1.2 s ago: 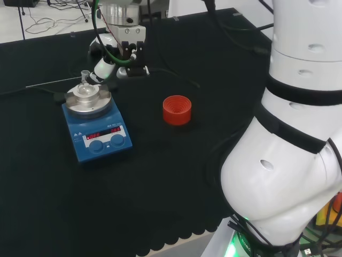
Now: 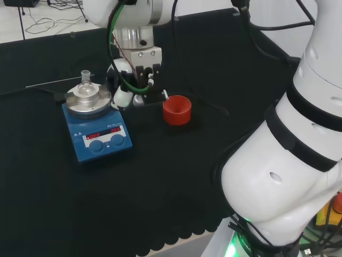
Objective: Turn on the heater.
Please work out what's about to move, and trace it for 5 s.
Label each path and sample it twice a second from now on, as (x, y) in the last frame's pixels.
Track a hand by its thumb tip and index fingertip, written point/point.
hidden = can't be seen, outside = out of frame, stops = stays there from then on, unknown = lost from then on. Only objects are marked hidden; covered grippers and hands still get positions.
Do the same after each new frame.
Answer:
white and black robot hand: (116, 108)/(111, 90) (121, 123)/(110, 100) (117, 138)/(102, 117) (112, 150)/(95, 133) (113, 150)/(95, 135) (113, 150)/(96, 137) (114, 151)/(96, 139) (114, 152)/(97, 140) (114, 152)/(97, 142) (113, 153)/(96, 143) (112, 154)/(94, 143)

